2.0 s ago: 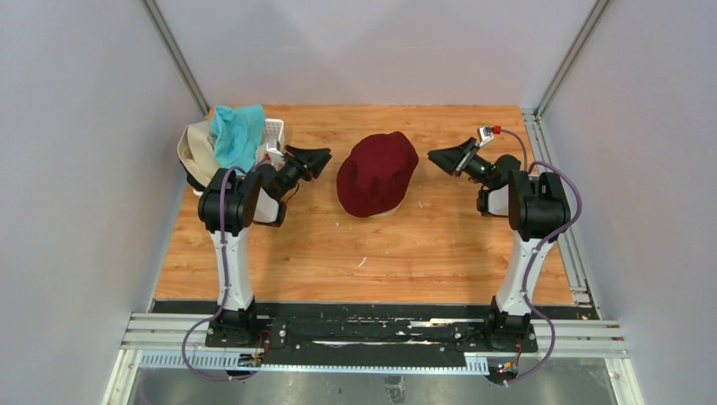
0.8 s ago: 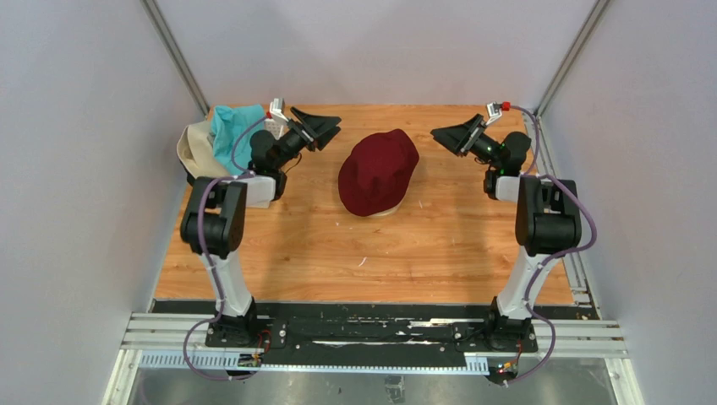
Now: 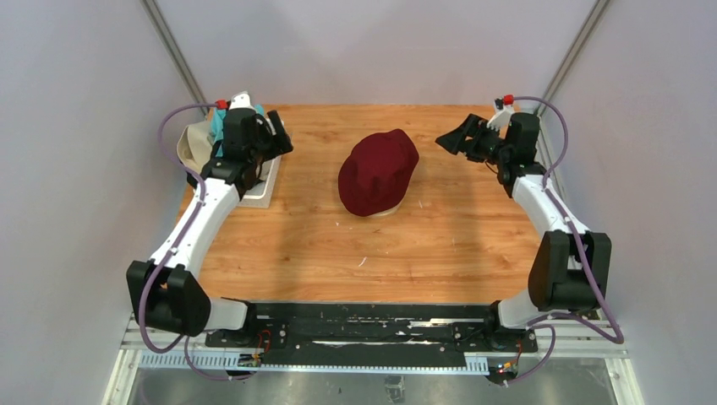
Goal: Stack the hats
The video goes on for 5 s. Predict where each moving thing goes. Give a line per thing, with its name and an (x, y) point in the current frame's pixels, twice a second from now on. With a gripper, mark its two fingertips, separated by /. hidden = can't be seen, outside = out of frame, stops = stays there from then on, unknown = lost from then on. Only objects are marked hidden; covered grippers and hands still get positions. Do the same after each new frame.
teal bucket hat: (237, 135) (238, 138) (240, 140) (240, 140) (237, 126) (233, 109) (269, 94) (315, 92) (343, 106) (354, 109) (357, 108)
robot's left gripper: (259, 147)/(286, 138) (226, 124)/(244, 114) (209, 140)/(223, 130) (208, 124)/(219, 116) (220, 129)/(220, 129) (224, 91)/(224, 91) (250, 64)/(250, 64) (295, 74)/(295, 74) (322, 87)/(322, 87) (332, 90)/(332, 90) (338, 90)/(338, 90)
robot's right gripper: (437, 140)/(455, 146) (438, 143)/(457, 148) (438, 143)/(456, 147) (437, 142)/(455, 147) (437, 142)/(455, 146) (437, 140)/(455, 144) (436, 131)/(450, 130) (422, 132)/(426, 127) (418, 131)/(418, 125) (411, 120)/(410, 113) (407, 113)/(405, 108)

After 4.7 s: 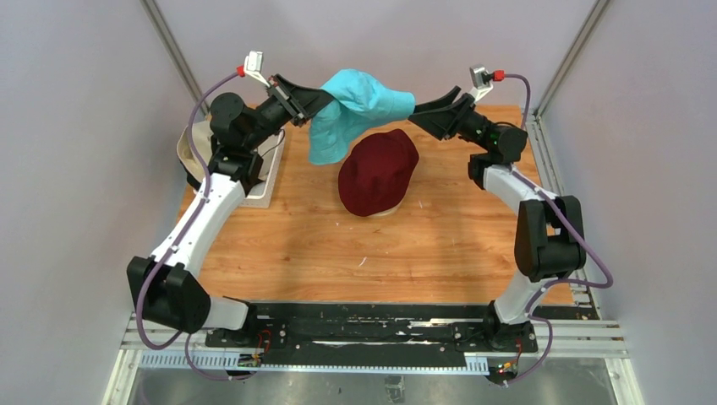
teal bucket hat: (356, 110) (357, 106) (360, 102) (371, 101) (365, 94) (371, 90) (376, 92) (371, 96) (363, 102) (360, 117) (359, 131)
robot's left gripper: (335, 92)/(335, 92) (340, 87)/(340, 87) (342, 82)/(342, 82) (347, 73)/(348, 72) (334, 65)/(335, 63) (331, 69)/(333, 63) (319, 72)/(322, 64) (329, 81)/(333, 74) (331, 99)/(336, 92) stops
robot's right gripper: (409, 115)/(407, 108) (404, 114)/(403, 111) (402, 113)/(402, 112) (405, 91)/(405, 91) (399, 74)/(399, 74) (396, 63)/(395, 63) (385, 65)/(385, 65) (380, 64)/(379, 65) (370, 78)/(370, 78) (379, 101)/(379, 101) (380, 129)/(380, 129)

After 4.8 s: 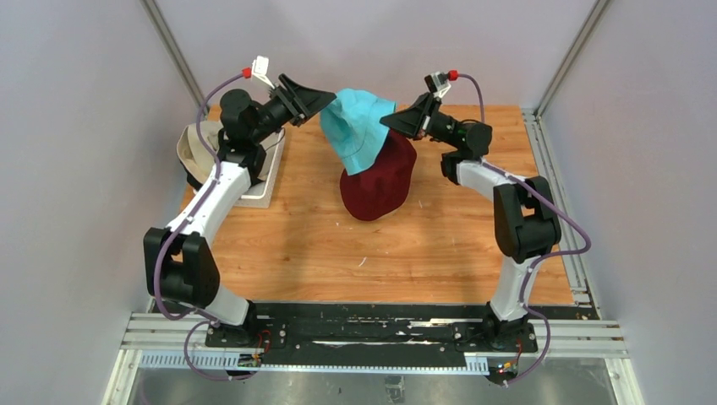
teal bucket hat: (357, 128) (364, 137) (370, 145) (375, 152) (379, 158) (381, 164) stops
robot's left gripper: (329, 100)/(334, 94) (329, 100)/(334, 95) (329, 106)/(335, 101) (330, 108)/(335, 103) (335, 111)/(341, 106) (339, 114)/(345, 109) (341, 139)/(348, 134) (325, 156)/(336, 152) (327, 186)/(335, 181) (335, 177)/(341, 172) (334, 171)/(335, 166)
robot's right gripper: (380, 119)/(380, 119) (385, 141)/(385, 141) (404, 148)/(403, 148) (412, 159)/(412, 159) (419, 167)/(419, 167) (420, 176)/(420, 176) (419, 185)/(419, 185) stops

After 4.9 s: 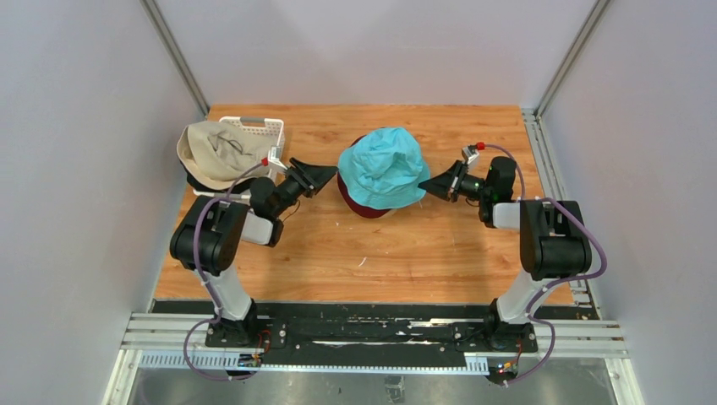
robot's left gripper: (334, 172)/(336, 167) (336, 165)/(336, 161) (338, 167)/(338, 162) (340, 164)/(340, 161) (341, 162)/(341, 162) (343, 167)/(343, 167) (342, 171)/(342, 171) (339, 171)/(339, 171) (339, 172)/(339, 172) (333, 171)/(333, 168) (329, 146)/(329, 144)
robot's right gripper: (419, 185)/(419, 185) (419, 184)/(419, 185) (419, 184)/(419, 184) (419, 184)/(420, 184) (419, 184)/(419, 184) (419, 186)/(419, 186) (419, 185)/(419, 186) (418, 184)/(418, 185) (417, 185)/(417, 185) (418, 183)/(422, 191) (427, 167)/(434, 171)

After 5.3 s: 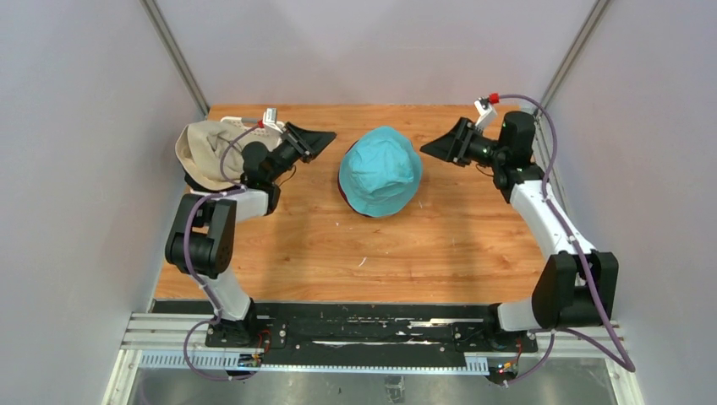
robot's left gripper: (334, 136)/(335, 133) (333, 134)/(336, 132) (332, 141)/(335, 139) (330, 142)/(334, 140) (330, 144)/(333, 142) (331, 150)/(336, 147) (334, 168)/(339, 165) (333, 165)/(337, 161) (338, 162)/(340, 159) stops
robot's right gripper: (421, 149)/(429, 151) (390, 143)/(397, 145) (378, 139)/(384, 141) (372, 135)/(377, 137) (369, 127)/(374, 130) (378, 116)/(383, 118) (403, 130)/(411, 132) (409, 137)/(416, 139) stops

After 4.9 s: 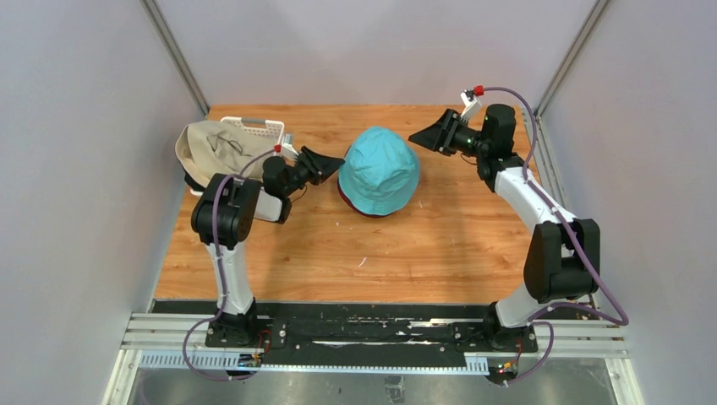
robot's right gripper: (410, 138)/(418, 140) (411, 137)/(418, 140) (411, 137)/(418, 140) (411, 137)/(418, 140) (407, 136)/(412, 138) (402, 140)/(408, 142) (412, 150)/(416, 155) stops

